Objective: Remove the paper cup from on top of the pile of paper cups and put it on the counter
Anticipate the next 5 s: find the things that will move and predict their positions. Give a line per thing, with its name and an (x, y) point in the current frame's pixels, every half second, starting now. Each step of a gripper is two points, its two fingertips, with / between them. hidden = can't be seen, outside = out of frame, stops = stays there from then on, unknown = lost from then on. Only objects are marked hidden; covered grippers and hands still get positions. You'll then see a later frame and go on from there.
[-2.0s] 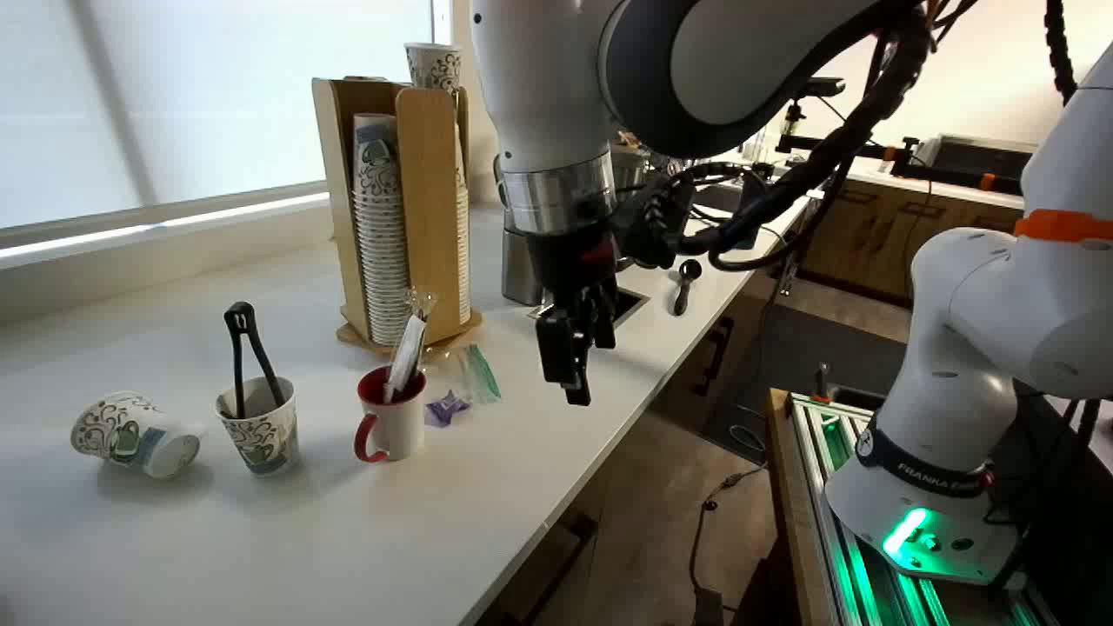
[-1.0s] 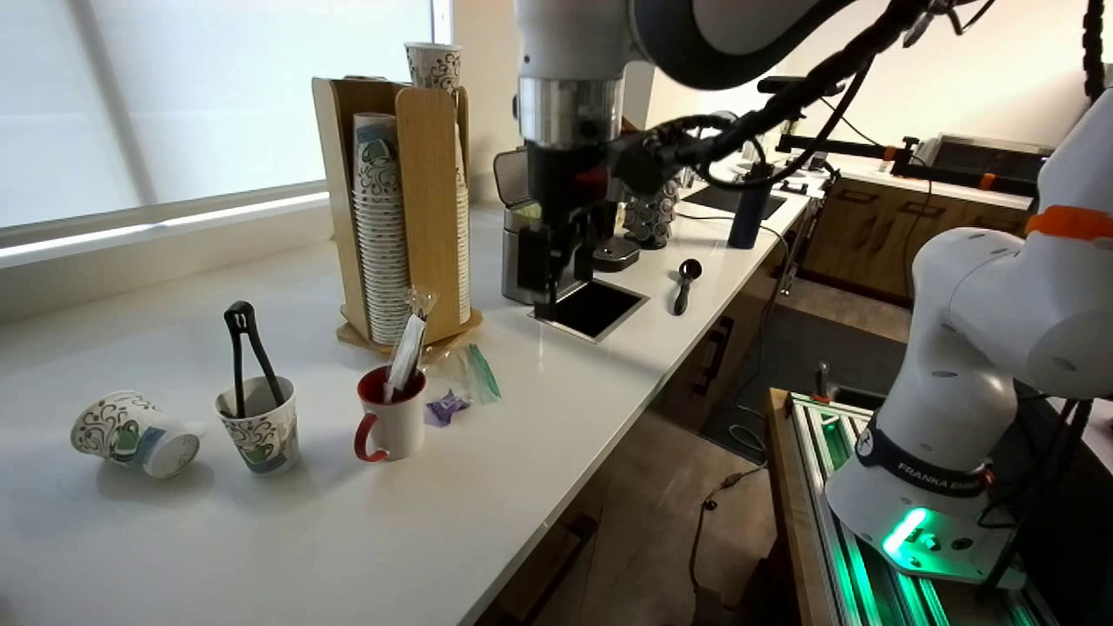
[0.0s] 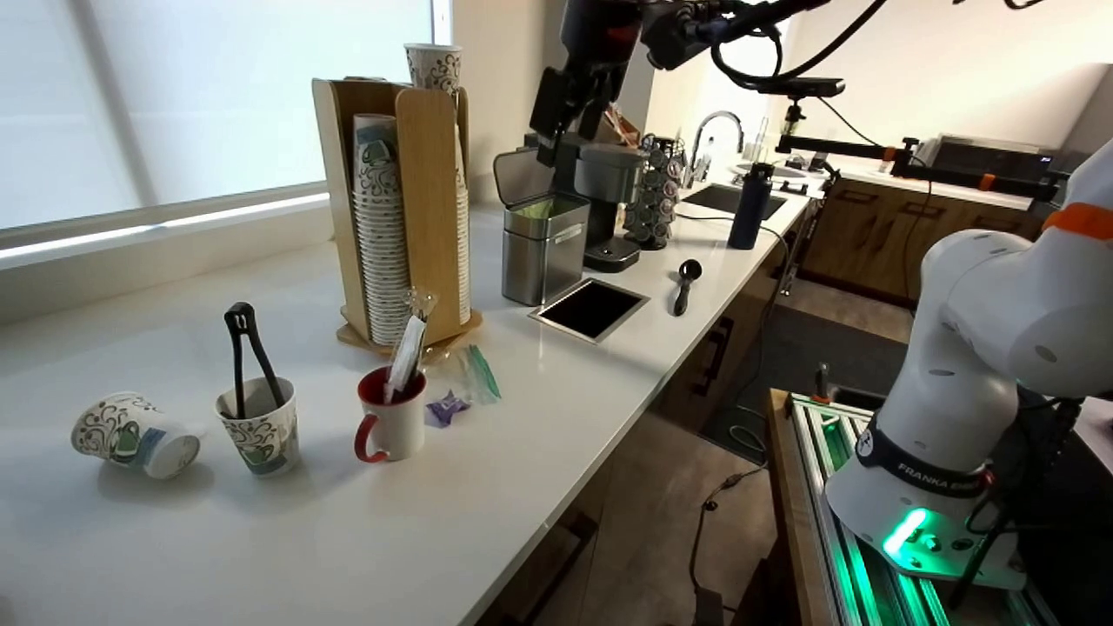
gripper: (583, 136)/(547, 161) (537, 44)/(521, 73) (515, 16)/(505, 46) (497, 12)/(497, 46) outside/(485, 35) outside/(482, 34) (465, 4)/(474, 37) (450, 22)/(462, 49) (453, 44)/(465, 62) (443, 51)/(452, 64) (443, 45)/(444, 46)

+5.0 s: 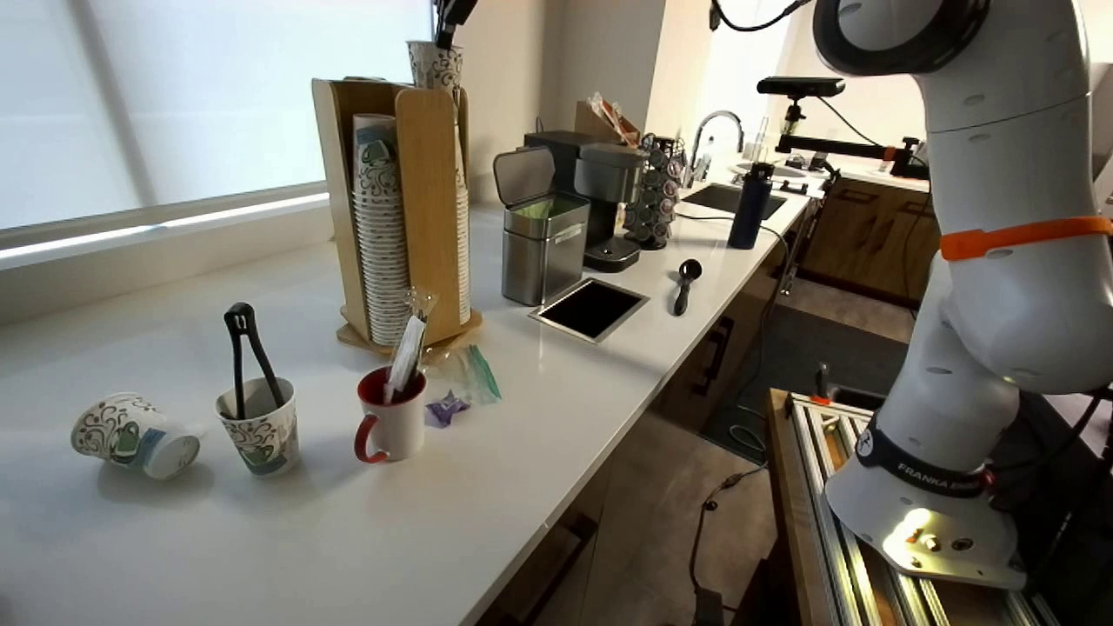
patterned paper cup: (437, 75) (426, 37) (417, 10) (415, 44) (395, 113) (380, 221) (375, 248) (339, 336) (324, 365) (226, 354) (246, 402)
gripper: (443, 45)/(444, 46) (441, 14)/(442, 15) outside outside (407, 53)/(410, 54) (401, 166)/(404, 167) (383, 172)/(387, 173) (338, 282)/(342, 283) (356, 326)/(359, 327) (265, 323)/(269, 324) (287, 380)/(290, 382)

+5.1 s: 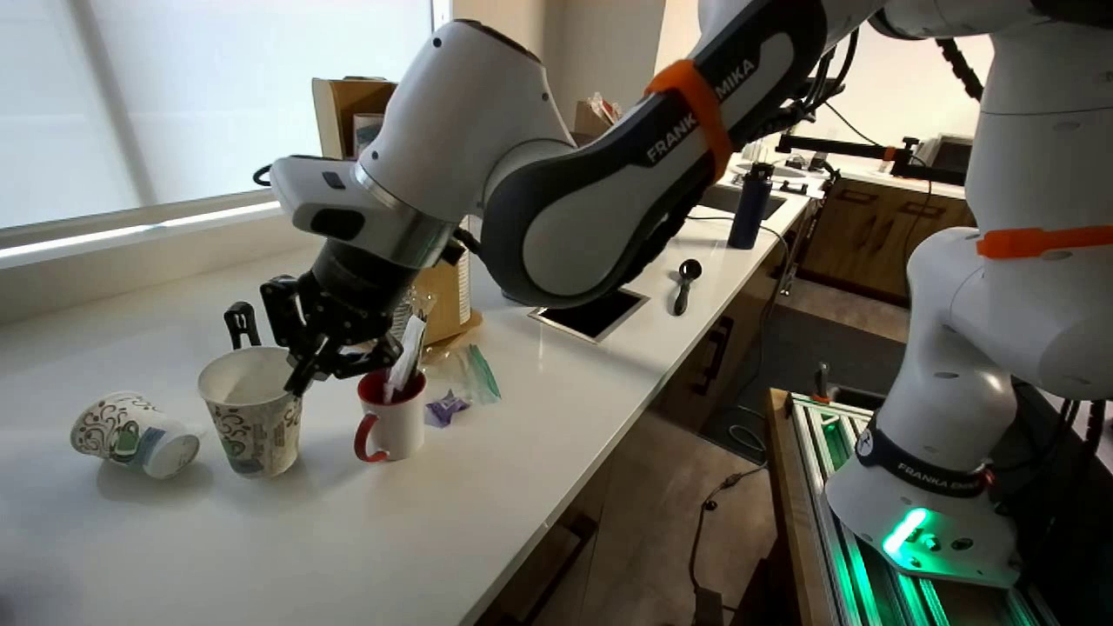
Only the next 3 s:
patterned paper cup: (254, 410) (268, 416) (289, 445) (279, 465) (287, 475) stops
gripper: (295, 387)/(298, 389) (307, 391)/(310, 393) (322, 423)/(325, 424) (311, 444)/(313, 446) (302, 446)/(321, 456) (273, 432)/(337, 464) (304, 289)/(356, 355)

